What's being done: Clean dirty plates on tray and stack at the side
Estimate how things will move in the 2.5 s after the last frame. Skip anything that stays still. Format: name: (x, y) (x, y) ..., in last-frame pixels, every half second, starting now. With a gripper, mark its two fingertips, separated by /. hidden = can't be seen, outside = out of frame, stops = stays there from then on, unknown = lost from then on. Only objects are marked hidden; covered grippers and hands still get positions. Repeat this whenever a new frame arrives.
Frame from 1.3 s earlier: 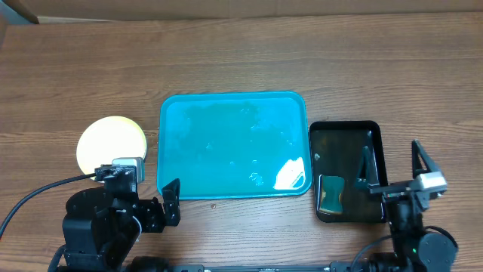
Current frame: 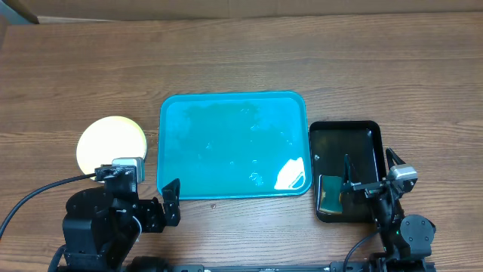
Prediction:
robot's left gripper: (133, 181)/(178, 182) (129, 173)/(173, 172) (137, 155)/(179, 158) (148, 157)/(187, 162) stops

